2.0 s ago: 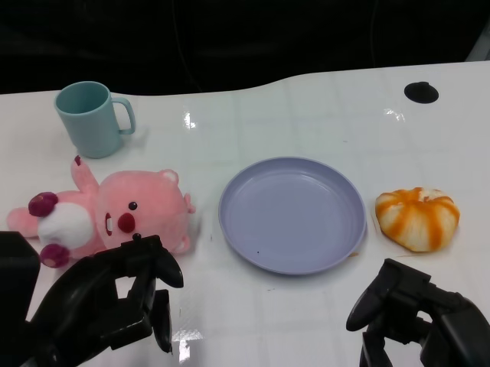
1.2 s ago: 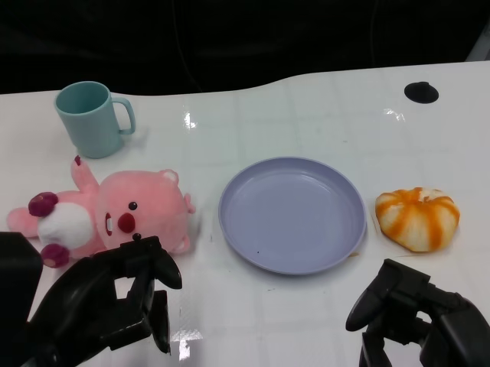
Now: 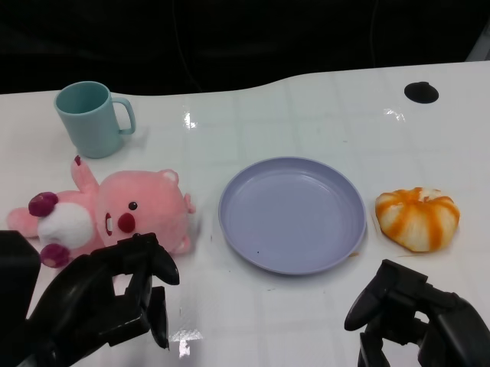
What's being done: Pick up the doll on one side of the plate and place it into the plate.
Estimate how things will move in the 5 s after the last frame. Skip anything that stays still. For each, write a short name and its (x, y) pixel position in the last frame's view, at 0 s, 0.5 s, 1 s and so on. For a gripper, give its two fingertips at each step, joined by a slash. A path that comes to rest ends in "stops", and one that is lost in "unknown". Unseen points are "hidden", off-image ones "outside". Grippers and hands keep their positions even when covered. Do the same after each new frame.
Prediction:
pink plush doll: (112, 219) (112, 219) (112, 219) (112, 219) (112, 219) (112, 219) (112, 219) (109, 215) (111, 212) (119, 211) (126, 200)
left gripper: (148, 267)/(177, 284) (149, 250)/(191, 239) (160, 244)/(178, 181) (143, 243)/(150, 147) (112, 243)/(119, 141) (106, 248)/(112, 158) (100, 254)/(104, 175) (97, 246)/(100, 187) (98, 238)/(100, 189) (108, 239)/(105, 188) (113, 228)/(109, 177)

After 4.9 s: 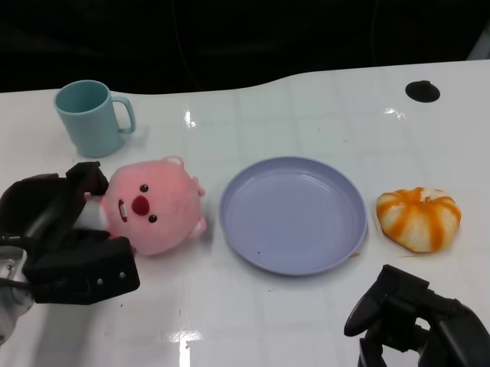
pink plush doll: (122, 210) (142, 157) (198, 168) (253, 179) (290, 193) (289, 202) (280, 196) stops
left gripper: (109, 239)/(106, 187) (132, 187)/(125, 136) (185, 194)/(181, 145) (238, 201)/(238, 154) (271, 212)/(278, 164) (270, 217)/(285, 156) (253, 209)/(272, 135) (225, 205)/(244, 134) (164, 217)/(211, 206) (138, 252)/(181, 259) (140, 273)/(173, 283)
right gripper: (364, 339)/(346, 335) (360, 338)/(343, 333) (357, 339)/(340, 334) (355, 340)/(338, 335) (353, 341)/(336, 335) (354, 339)/(337, 334) (354, 338)/(338, 333) (354, 336)/(338, 333) (354, 335)/(338, 331) (354, 333)/(338, 330) (363, 336)/(347, 332)

